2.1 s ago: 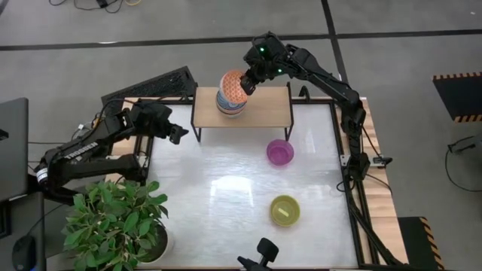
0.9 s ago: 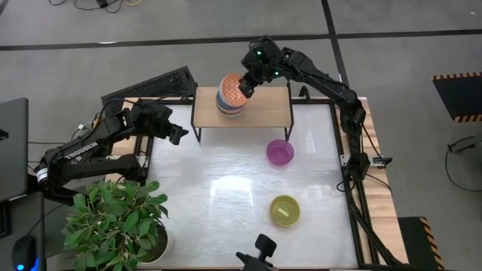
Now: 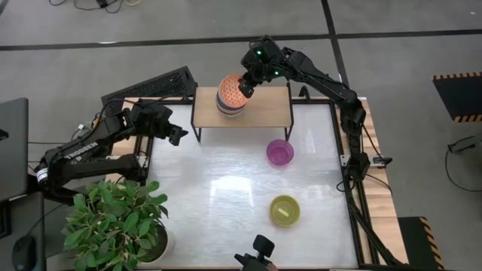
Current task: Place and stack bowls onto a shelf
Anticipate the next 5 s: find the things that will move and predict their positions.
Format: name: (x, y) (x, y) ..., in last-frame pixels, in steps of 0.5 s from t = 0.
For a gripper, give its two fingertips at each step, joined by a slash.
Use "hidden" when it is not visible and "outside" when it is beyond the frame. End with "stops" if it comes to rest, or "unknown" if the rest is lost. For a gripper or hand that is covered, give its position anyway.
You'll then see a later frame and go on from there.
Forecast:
robot's right gripper: (239, 81)/(240, 79) (236, 83)/(239, 78) (230, 75)/(233, 69) (229, 76)/(232, 71) (229, 83)/(232, 78) (227, 79)/(230, 74) (243, 89)/(245, 84) (245, 91)/(246, 87) (279, 130)/(281, 124) (279, 162)/(281, 153) (279, 169)/(281, 161)

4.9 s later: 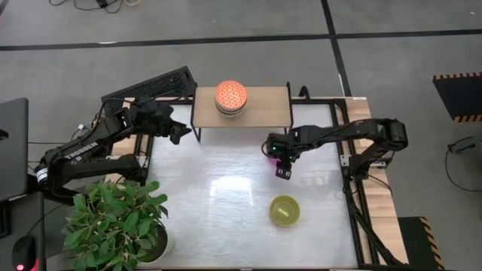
purple bowl: (280, 152) (279, 155) (279, 158) (276, 138) (272, 111) (270, 102) stops
robot's right gripper: (278, 168)/(280, 160) (277, 170)/(278, 163) (278, 169)/(278, 169) (268, 147)/(268, 147) (271, 114)/(271, 114) (269, 115)/(269, 112) (274, 118)/(275, 110) (289, 177)/(289, 170) (281, 199)/(282, 191) (281, 205)/(282, 198) (282, 205)/(283, 197)

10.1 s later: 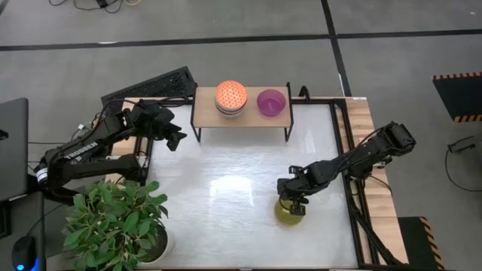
yellow bowl: (288, 210) (288, 209) (286, 207) (281, 198) (284, 197) (276, 184) (272, 108) (274, 94) (273, 100) stops
green bowl: (288, 211) (288, 210) (286, 208) (281, 199) (271, 189) (251, 169) (247, 165) stops
robot's right gripper: (288, 197)/(288, 196) (287, 196)/(287, 193) (287, 194)/(287, 194) (283, 180)/(283, 180) (287, 182)/(287, 182) (280, 176)/(280, 176) (285, 88)/(285, 88) (284, 85)/(284, 85) (282, 90)/(283, 89) (279, 81)/(283, 79) (267, 153)/(266, 147)

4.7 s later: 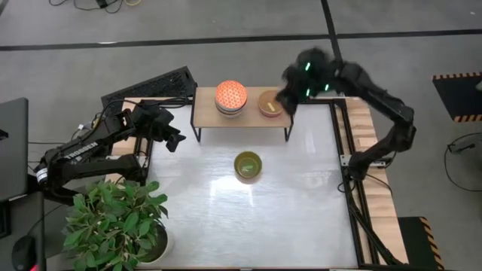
green bowl: (248, 165) (248, 165) (248, 165) (248, 165) (248, 165) (250, 165) (252, 164) (263, 169) (262, 179) (266, 184) (265, 182)
robot's right gripper: (273, 98)/(276, 94) (261, 168)/(260, 162) (254, 178)/(252, 173) (253, 181)/(251, 176) (252, 181)/(251, 177) (252, 179)/(252, 179) (252, 179)/(252, 178) (265, 186)/(265, 186) (263, 195)/(263, 195) stops

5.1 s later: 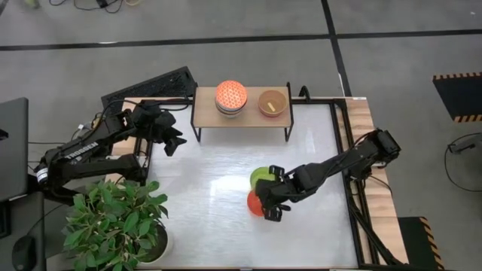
green bowl: (264, 181) (267, 138) (271, 95) (270, 93) (272, 97) stops
red bowl: (261, 201) (261, 201) (261, 201) (261, 201) (261, 201) (261, 201) (261, 201) (261, 201) (261, 201) (263, 202) (266, 184)
robot's right gripper: (262, 197)/(262, 197) (276, 135)/(276, 135) (270, 100)/(270, 100) (270, 105)/(270, 105) (272, 109)/(272, 108) (265, 105)/(266, 98) (266, 166)/(266, 157) (263, 194)/(264, 186) (264, 193)/(265, 185) (265, 192)/(265, 188) (265, 189)/(265, 189)

